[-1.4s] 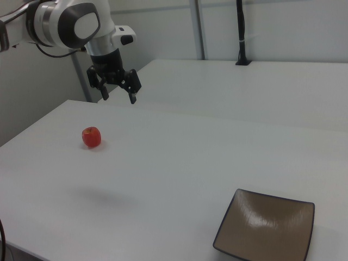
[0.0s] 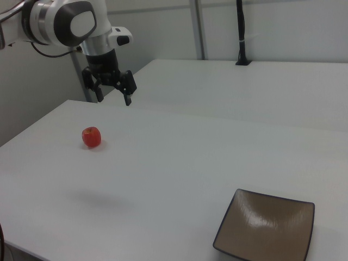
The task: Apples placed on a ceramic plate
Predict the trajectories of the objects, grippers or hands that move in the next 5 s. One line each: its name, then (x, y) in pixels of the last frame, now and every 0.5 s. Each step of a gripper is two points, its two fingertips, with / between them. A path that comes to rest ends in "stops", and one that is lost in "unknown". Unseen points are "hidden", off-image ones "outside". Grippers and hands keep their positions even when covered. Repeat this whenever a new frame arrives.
red apple: (91, 137) (91, 137) (91, 137) (91, 137) (91, 137) (91, 137) (91, 137) (91, 137) (91, 137) (87, 119) (82, 97)
gripper: (129, 105)/(103, 102) (115, 100)/(89, 97) (98, 86)/(74, 83) (84, 88)/(62, 84) (89, 103)/(69, 101) (95, 122)/(76, 122) (98, 131)/(79, 132) (102, 137)/(83, 140) (99, 138)/(83, 140) (97, 125)/(83, 126) (92, 94)/(77, 94)

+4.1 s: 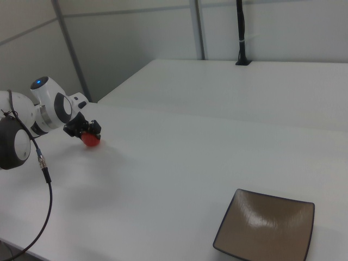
red apple: (91, 137) (86, 115) (81, 93) (94, 86) (136, 104) (178, 122) (221, 153) (255, 196) (262, 213) (262, 219) (263, 224)
gripper: (98, 138)/(84, 140) (96, 119)/(82, 120) (91, 89)/(76, 89) (89, 88)/(72, 87) (123, 92)/(103, 92) (183, 110)/(159, 111) (238, 159)/(212, 158) (272, 201)/(244, 198) (279, 220)/(252, 218) (281, 227)/(251, 225) (282, 220)/(247, 218)

